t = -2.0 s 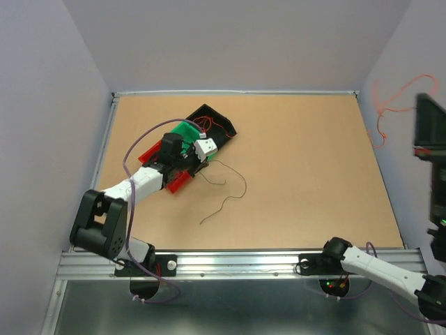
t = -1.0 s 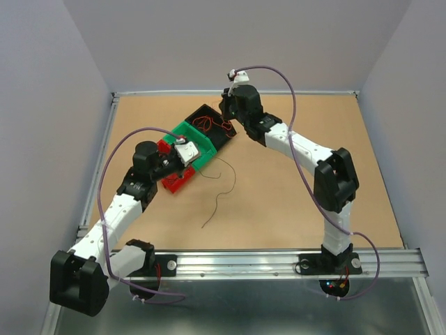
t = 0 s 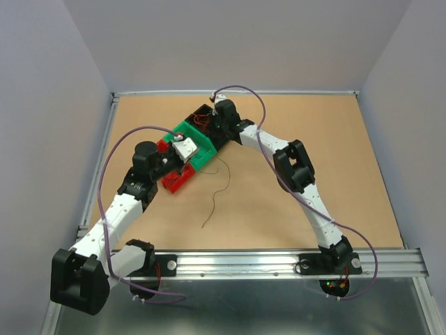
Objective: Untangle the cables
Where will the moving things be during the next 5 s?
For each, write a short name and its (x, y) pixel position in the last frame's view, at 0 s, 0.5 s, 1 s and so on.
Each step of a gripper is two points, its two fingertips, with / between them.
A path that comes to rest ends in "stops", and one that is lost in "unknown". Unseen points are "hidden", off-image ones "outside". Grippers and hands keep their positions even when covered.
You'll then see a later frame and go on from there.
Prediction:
thin dark cable: (216, 180) (215, 179) (215, 179) (215, 179) (215, 179) (215, 179) (215, 179) (215, 179) (213, 177) (206, 153) (203, 137)
robot's left gripper: (195, 151)/(195, 151) (194, 150)/(194, 150) (193, 149)/(193, 149) (193, 150)/(193, 150) (194, 150)/(194, 150) (193, 151)/(193, 151) (194, 151)/(194, 151) (194, 151)/(194, 151) (193, 147)/(193, 147) (191, 122)/(191, 122) (188, 116)/(188, 116)
robot's right gripper: (210, 129)/(210, 129) (214, 130)/(216, 129) (210, 108)/(222, 104) (235, 136)/(250, 133) (236, 127)/(246, 126) (238, 135)/(238, 135) (233, 130)/(233, 130) (213, 126)/(213, 126) (213, 136)/(218, 134) (216, 127)/(230, 120) (211, 137)/(221, 131)

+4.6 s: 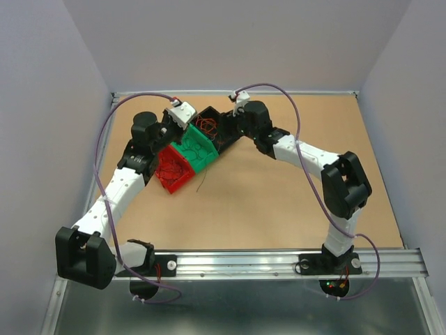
thin dark cable: (205, 149) (203, 134) (201, 119) (194, 111) (193, 124) (193, 146) stops
robot's left gripper: (190, 119)/(190, 119) (188, 114)/(188, 114) (184, 115)/(184, 115) (183, 126)/(183, 126) (181, 130)/(181, 130) (182, 144)/(182, 144) (183, 144)/(183, 144) (182, 143)/(182, 143) (177, 137)/(182, 140) (171, 133)/(180, 137) (170, 139)/(179, 143)
robot's right gripper: (216, 130)/(230, 123) (213, 135)/(215, 134) (200, 128)/(200, 128) (188, 94)/(188, 94) (192, 123)/(192, 123) (191, 152)/(191, 152) (191, 147)/(199, 143) (196, 136)/(202, 133) (197, 140)/(197, 140) (193, 153)/(193, 153) (187, 144)/(196, 139)

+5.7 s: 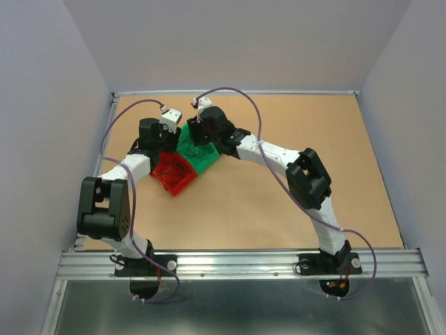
robot's right gripper: (191, 135)/(201, 130) (204, 138)/(214, 134) (207, 138)/(216, 135) (210, 135)/(216, 133) (206, 136)/(213, 134) (208, 137)/(211, 137) (209, 138)/(210, 137) (207, 138)/(207, 138) (193, 143)/(193, 143) (187, 149)/(187, 149) (192, 152)/(193, 151)

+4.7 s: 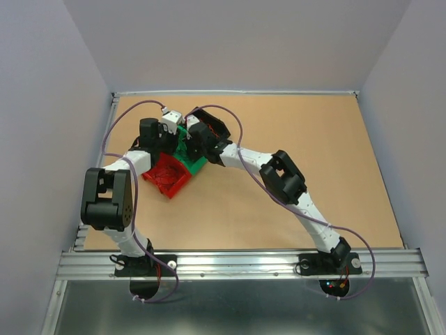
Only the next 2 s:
robot's left gripper: (171, 141)/(178, 144) (158, 131)/(173, 136) (141, 128)/(164, 133) (140, 149)/(165, 157) (146, 160)/(170, 169)
robot's right gripper: (189, 152)/(189, 152) (190, 145)/(194, 143) (192, 121)/(214, 113) (268, 148)/(292, 145) (269, 160)/(292, 158)

